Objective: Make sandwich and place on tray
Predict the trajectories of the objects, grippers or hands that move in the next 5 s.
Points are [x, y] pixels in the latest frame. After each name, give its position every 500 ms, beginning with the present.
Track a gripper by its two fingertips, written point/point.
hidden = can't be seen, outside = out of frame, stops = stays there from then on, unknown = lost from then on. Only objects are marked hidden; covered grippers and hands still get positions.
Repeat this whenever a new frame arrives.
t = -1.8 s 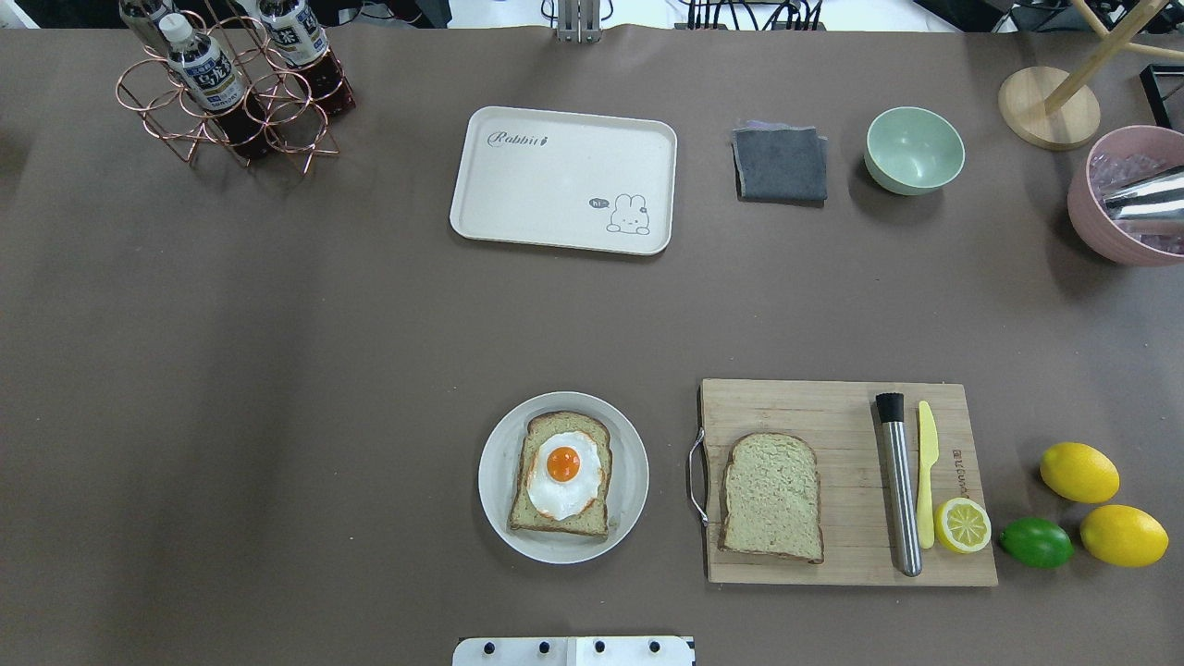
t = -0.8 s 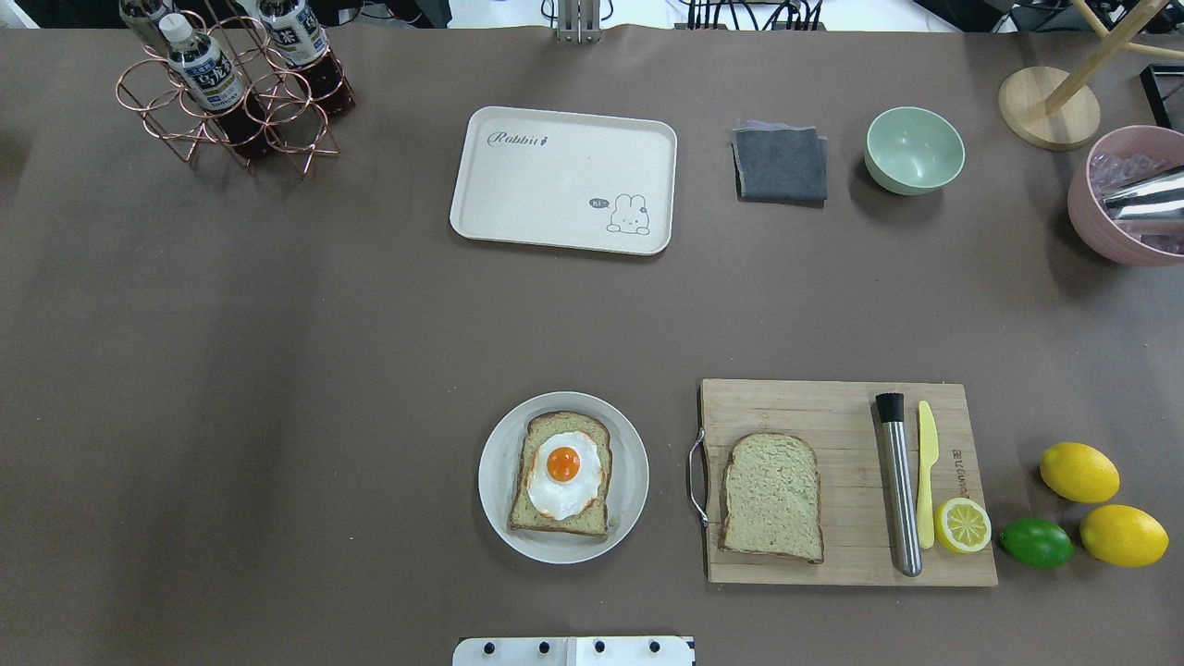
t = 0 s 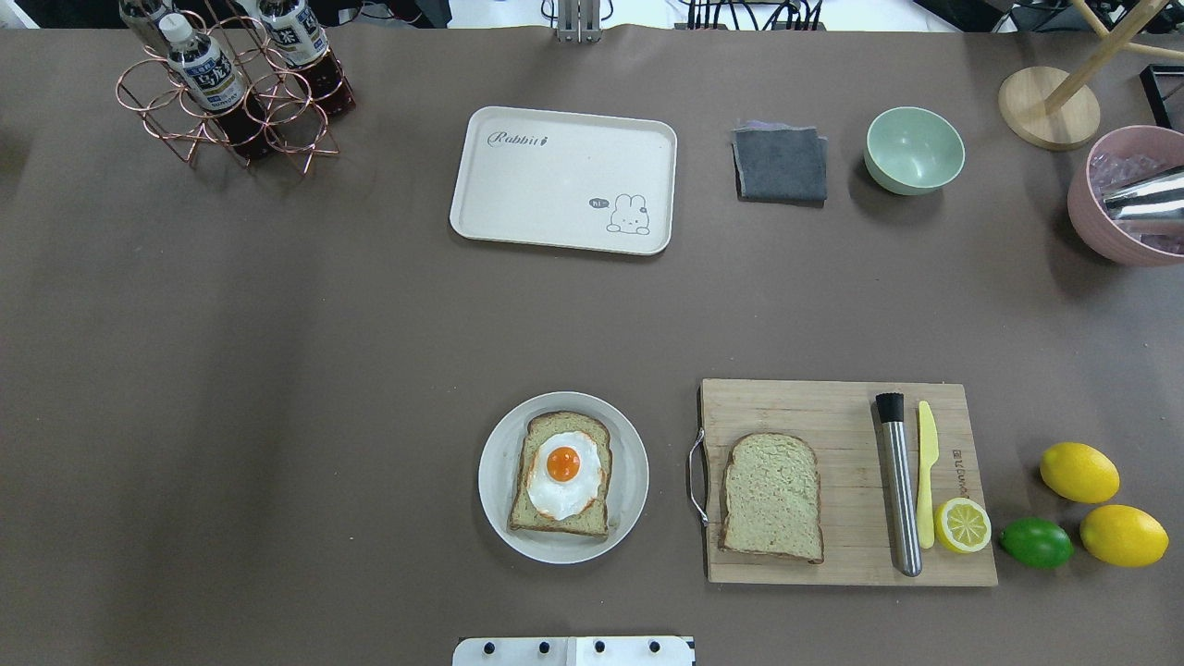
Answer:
robot's left gripper: outside outside outside outside outside outside/[37, 126] [144, 168]/[203, 187] [287, 232]/[348, 248] [351, 269]/[413, 281] [363, 272]/[426, 285] [368, 276]/[431, 290]
robot's right gripper: outside outside outside outside outside outside outside [1031, 267]/[1103, 270] [916, 328]/[989, 342] [882, 396]/[948, 414] [849, 441]/[912, 457]

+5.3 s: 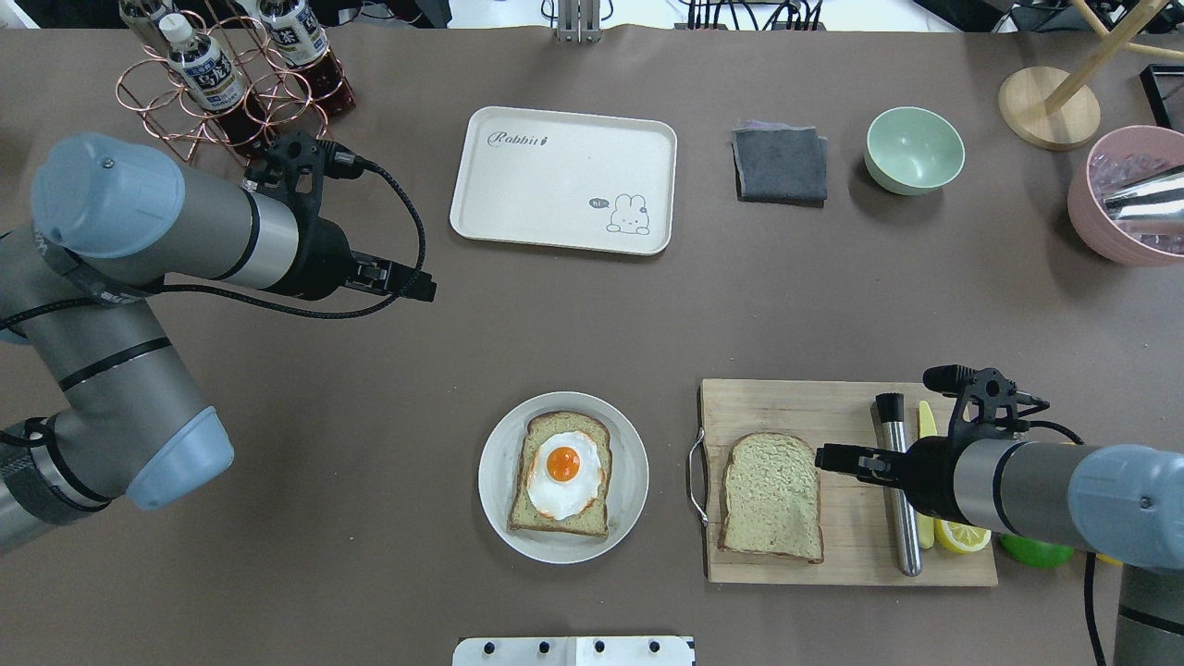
plain bread slice: [771, 496] [771, 496] [771, 496] [771, 495] [772, 486] [767, 431] [705, 404] [594, 457] [563, 472] stops
robot's right gripper: [821, 456]/[877, 469] [805, 469]/[844, 477] [802, 476]/[837, 483] [794, 476]/[826, 483] [807, 472]/[815, 474] [822, 415]/[830, 417] [753, 393]/[757, 395] [633, 444]/[637, 445] [604, 458]/[609, 459] stops

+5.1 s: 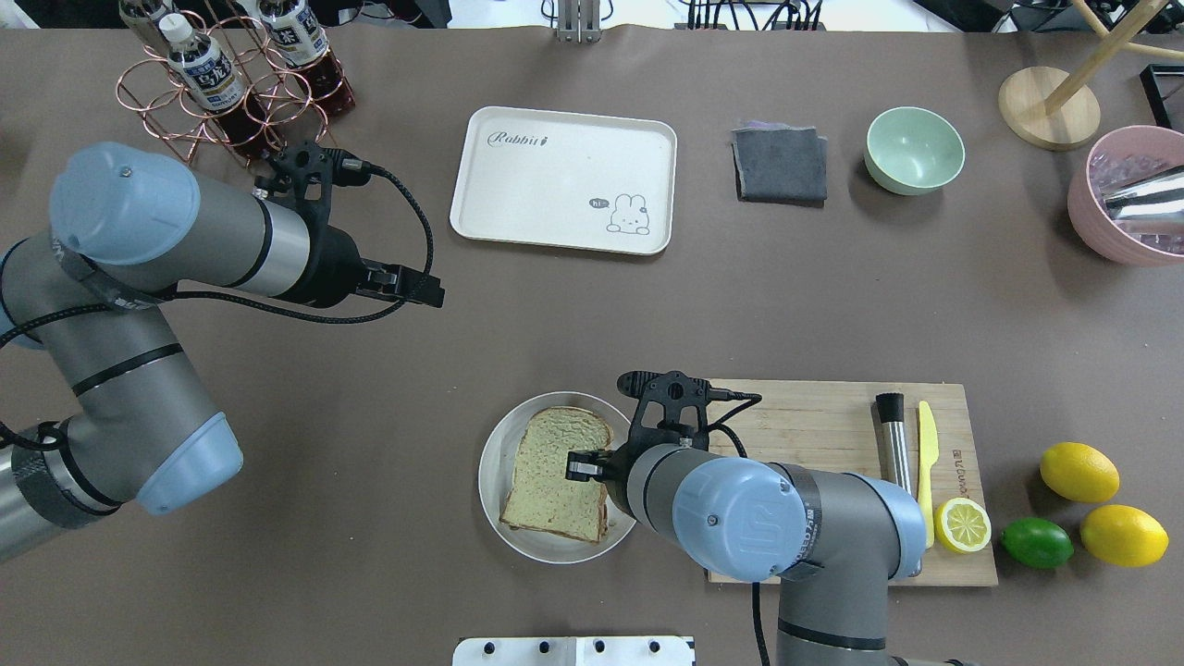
robot's left gripper: [376, 287]/[439, 297] [376, 288]/[440, 298] [377, 288]/[441, 297] [393, 313]/[457, 322] [417, 357]/[482, 364] [422, 366]/[486, 374] [432, 403]/[496, 409] [435, 433]/[495, 440] [462, 440]/[490, 444] [475, 453]/[499, 457] [482, 460]/[498, 463]
robot's right gripper: [600, 458]/[604, 459] [595, 456]/[608, 457] [584, 436]/[648, 444] [684, 359]/[758, 373] [890, 307]/[966, 308] [1174, 260]/outside outside outside stops

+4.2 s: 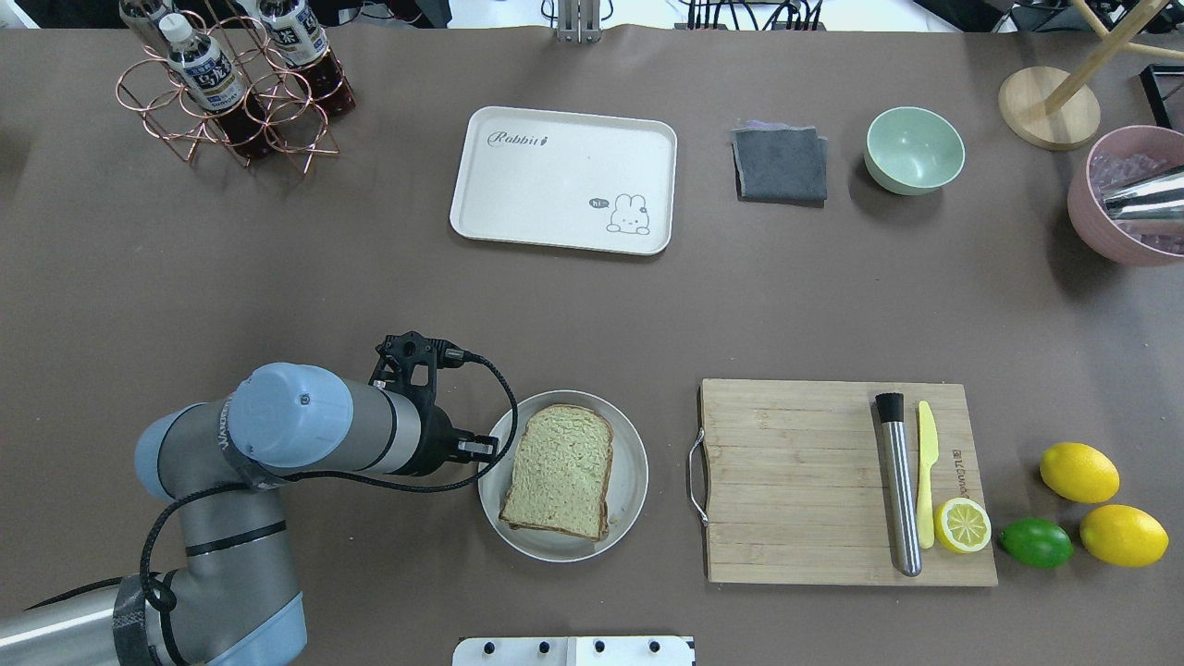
plain bread slice: [559, 472] [559, 472] [559, 472] [561, 474] [568, 477] [561, 419] [544, 295] [535, 213] [538, 165] [553, 154] [562, 160]
round white plate: [562, 475] [562, 475] [562, 475] [564, 477] [570, 477] [564, 421] [544, 303] [534, 219] [536, 170] [551, 159] [559, 166]
brown-crusted bread slice: [561, 474] [561, 474] [561, 474] [562, 475] [568, 477] [561, 421] [542, 301] [534, 218] [536, 171] [551, 161] [560, 167]
robot's left gripper: [467, 447]/[494, 451] [481, 456]/[500, 460] [481, 461]/[496, 464] [483, 464]/[497, 466] [494, 460]/[497, 461] [482, 408]/[484, 408] [467, 299]/[469, 299] [455, 199]/[457, 199] [464, 153]/[466, 153] [484, 149]/[486, 149] [495, 152]/[497, 152]

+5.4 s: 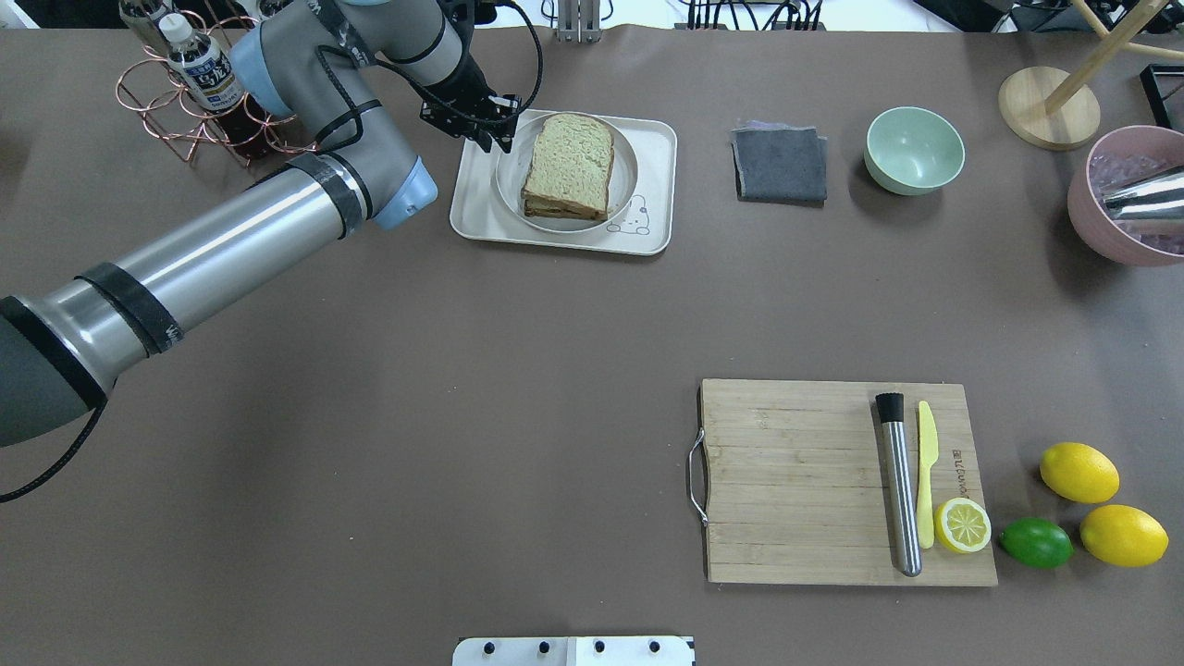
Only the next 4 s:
robot's left gripper: [490, 148]/[508, 148] [458, 118]/[515, 118] [388, 135]/[451, 131] [216, 175]/[284, 177] outside/[15, 198] outside outside outside outside

